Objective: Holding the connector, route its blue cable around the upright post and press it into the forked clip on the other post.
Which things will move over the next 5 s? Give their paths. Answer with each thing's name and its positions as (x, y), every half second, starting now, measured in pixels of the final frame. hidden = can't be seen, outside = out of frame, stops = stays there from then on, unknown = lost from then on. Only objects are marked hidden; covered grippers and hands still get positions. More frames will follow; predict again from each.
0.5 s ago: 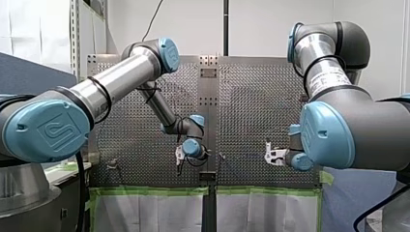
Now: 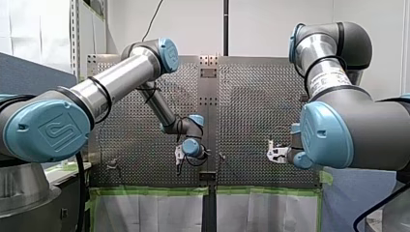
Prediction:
robot's left gripper: (204, 154) (203, 154) (203, 154) (205, 155) (205, 158) (210, 153) (212, 157) (218, 159) (221, 160) (222, 160) (220, 150)

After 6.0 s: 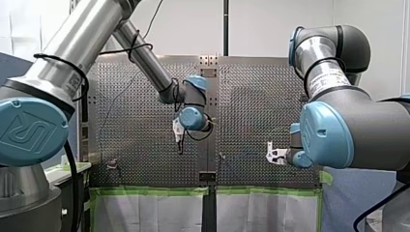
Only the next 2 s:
robot's left gripper: (207, 125) (203, 114) (197, 103) (191, 107) (181, 115)

